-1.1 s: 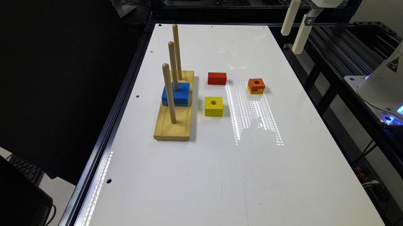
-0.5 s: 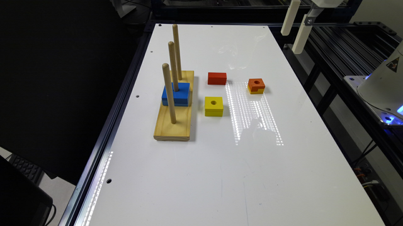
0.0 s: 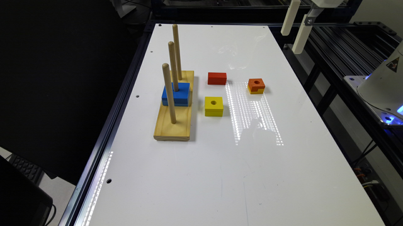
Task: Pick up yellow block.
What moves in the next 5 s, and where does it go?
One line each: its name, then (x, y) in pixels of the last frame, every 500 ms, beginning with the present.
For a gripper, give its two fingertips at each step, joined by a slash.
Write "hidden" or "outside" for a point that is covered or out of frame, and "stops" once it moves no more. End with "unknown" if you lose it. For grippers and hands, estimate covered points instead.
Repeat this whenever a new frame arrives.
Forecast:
robot gripper: (297, 52)/(285, 34) (296, 52)/(285, 34) (295, 51)/(284, 33) (289, 49)/(278, 31) (273, 49)/(264, 31) (263, 50)/(255, 32) (250, 55)/(243, 35) (239, 62)/(234, 41) (230, 65)/(225, 45) (229, 72)/(223, 51) (226, 82)/(221, 60)

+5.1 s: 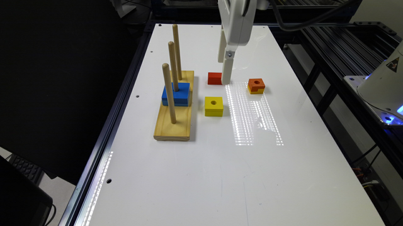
yellow block: (213, 107) (213, 107) (213, 107) (213, 107) (213, 107) (213, 107) (213, 107) (213, 107) (213, 106) (214, 99) (216, 83)
robot gripper: (225, 83)/(221, 62) (224, 93)/(220, 70) (222, 103)/(218, 81) (222, 108)/(218, 86) (221, 111)/(217, 88) (214, 112)/(212, 90) (213, 116)/(211, 95) (212, 121)/(210, 100) (212, 117)/(211, 104) (212, 110)/(211, 97) (213, 95)/(212, 82)

